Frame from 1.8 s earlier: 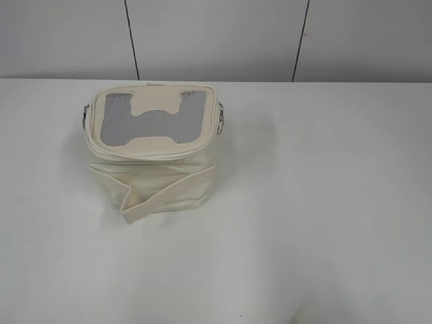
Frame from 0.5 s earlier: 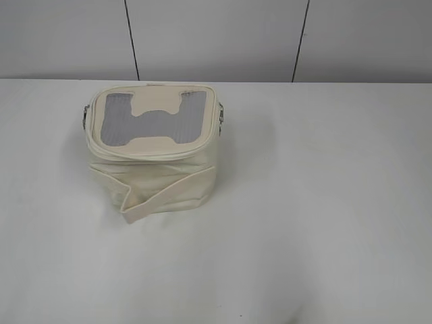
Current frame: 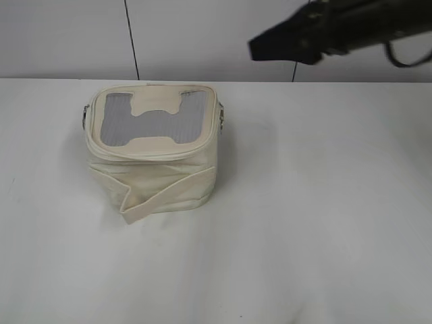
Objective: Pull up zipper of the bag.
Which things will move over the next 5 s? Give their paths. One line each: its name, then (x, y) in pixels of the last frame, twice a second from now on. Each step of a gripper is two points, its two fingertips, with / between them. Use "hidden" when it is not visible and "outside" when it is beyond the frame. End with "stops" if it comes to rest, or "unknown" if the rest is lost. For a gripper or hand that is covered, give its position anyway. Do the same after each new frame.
metal ring zipper pull: (85, 117) (85, 118) (83, 120) (81, 121) (79, 121) (78, 120) (79, 119) (77, 119) (86, 131) (126, 157) (158, 182)
robot's left gripper: outside outside outside outside (50, 104)/(68, 118) (56, 115)/(71, 133) (75, 116)/(88, 132) (74, 129)/(74, 129) (56, 152)/(56, 152) (129, 195)/(129, 195) (149, 195)/(155, 204)
robot's right gripper: (258, 47)/(269, 41) (146, 50)/(157, 44) (136, 90)/(146, 84) (141, 92)/(142, 91) (141, 93)/(143, 93) (141, 93)/(143, 93) (142, 94)/(143, 93) (142, 94)/(143, 93) (141, 92)/(143, 92) (141, 92)/(143, 92) (145, 90)/(153, 89)

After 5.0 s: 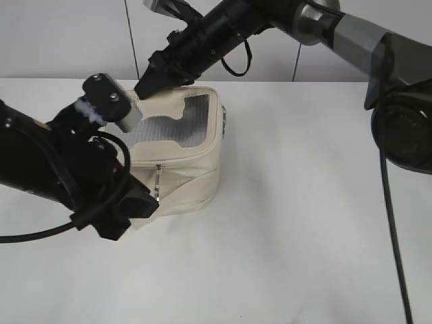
metal ring zipper pull: (157, 184) (162, 181) (162, 183) (161, 183) (162, 181) (163, 180) (164, 179) (164, 179) (166, 179) (166, 179) (163, 176)
metal ring zipper pull: (223, 122) (222, 120) (221, 119) (221, 119) (221, 121) (221, 122) (221, 123) (220, 125) (223, 131) (223, 149) (190, 171)
robot's left gripper: (143, 195)/(151, 207) (49, 98)/(65, 106) (166, 46)/(177, 52) (192, 82)/(199, 92) (188, 91)/(192, 98) (190, 96)/(191, 97) (190, 96)/(191, 97) (189, 96)/(190, 97) (190, 95)/(191, 96) (192, 94)/(193, 95) (200, 96)/(201, 96)
robot's right gripper: (148, 88)/(158, 88) (259, 37)/(265, 41) (289, 75)/(298, 78) (255, 117)/(271, 116) (240, 123)/(258, 120) (241, 136)/(259, 131) (221, 136)/(239, 127) (212, 130)/(225, 123) (224, 136)/(224, 136) (223, 167)/(224, 167) (178, 187)/(178, 187)

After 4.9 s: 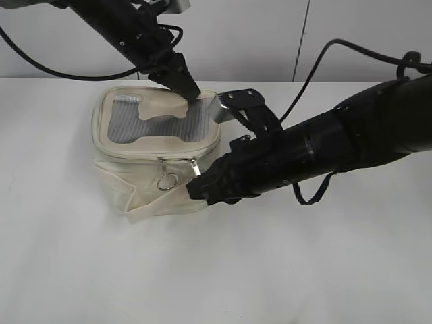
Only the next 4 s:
metal ring zipper pull: (167, 178) (153, 170) (146, 168) (147, 171) (148, 173) stops
metal ring zipper pull: (196, 172) (169, 167) (158, 168) (159, 171) (160, 175) stops
robot's left gripper: (196, 95)/(197, 96) (202, 95)/(203, 96) (201, 89)/(211, 90) (165, 40)/(177, 40) outside stops
robot's right gripper: (192, 189)/(192, 189) (153, 179)/(153, 179) (150, 204)/(168, 196) (281, 215)/(306, 203) outside stops

